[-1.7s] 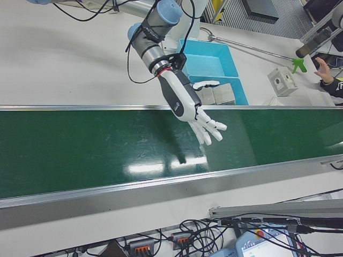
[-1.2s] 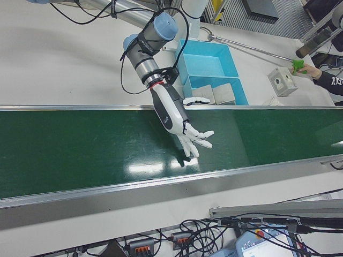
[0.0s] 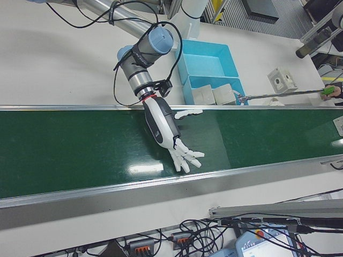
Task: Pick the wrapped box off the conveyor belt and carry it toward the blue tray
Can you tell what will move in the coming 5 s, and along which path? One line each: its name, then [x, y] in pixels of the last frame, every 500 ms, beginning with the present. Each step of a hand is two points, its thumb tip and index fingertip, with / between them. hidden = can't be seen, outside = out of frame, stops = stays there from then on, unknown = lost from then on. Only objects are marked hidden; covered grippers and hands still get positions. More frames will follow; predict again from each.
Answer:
large wrapped white box: [341, 125] [340, 125] [338, 124] [337, 124] [334, 123] [331, 123] [327, 123] [323, 123] [319, 123] [314, 123] [308, 123]
small wrapped white box: [224, 96] [259, 92] [293, 89] [316, 89] [323, 94] [329, 99] [329, 100] [324, 98] [319, 97] stops
metal reacher with green handle: [284, 95] hidden hidden hidden hidden [265, 52] stops
white robot hand: [202, 111]/[204, 155] [206, 109]/[209, 151] [210, 107]/[214, 148] [213, 104]/[218, 145] [216, 102]/[222, 142] [219, 99]/[225, 139] [219, 98]/[225, 138] [219, 98]/[224, 139] [218, 97]/[223, 141] stops
human hand: [327, 95]/[322, 94] outside outside outside outside [308, 100]/[301, 96] [309, 97]/[303, 95] [311, 94]/[306, 92] [314, 90]/[309, 90] stops

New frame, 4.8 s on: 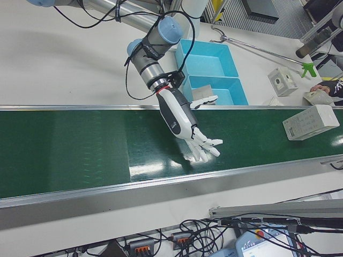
large wrapped white box: [311, 123] [305, 123] [298, 123] [292, 123] [285, 124] [277, 124] [270, 124] [262, 124] [254, 124] [245, 125] [237, 125]
human hand: [315, 90]/[310, 90] [314, 90]/[310, 90] [314, 90]/[310, 90] [314, 90]/[309, 90] [314, 90]/[309, 90] [314, 90]/[309, 90] [314, 90]/[309, 90] [314, 90]/[309, 90] [316, 90]/[312, 88] [320, 89]/[315, 85] [322, 89]/[317, 83]

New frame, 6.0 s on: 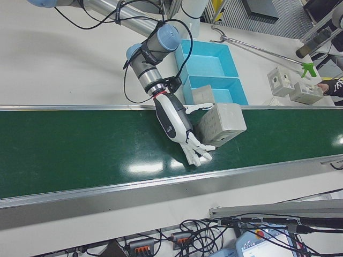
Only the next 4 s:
large wrapped white box: [222, 125] [215, 124] [232, 104] [254, 79] [277, 55] [282, 54] [287, 54] [273, 68] [254, 84]
small wrapped white box: [306, 93] [330, 85] [332, 89] [329, 97] [326, 104] stops
white robot hand: [212, 105]/[215, 148] [208, 107]/[214, 144] [223, 90]/[233, 121] [243, 70]/[258, 95] [263, 49]/[283, 69] [264, 48]/[287, 68] [266, 46]/[292, 68] [268, 43]/[293, 70] [270, 39]/[293, 72]
human hand: [319, 90]/[315, 86] [313, 89]/[311, 93] [317, 92]/[315, 98] [324, 95]/[319, 102] [330, 98]/[324, 105] [330, 98]/[325, 105] stops

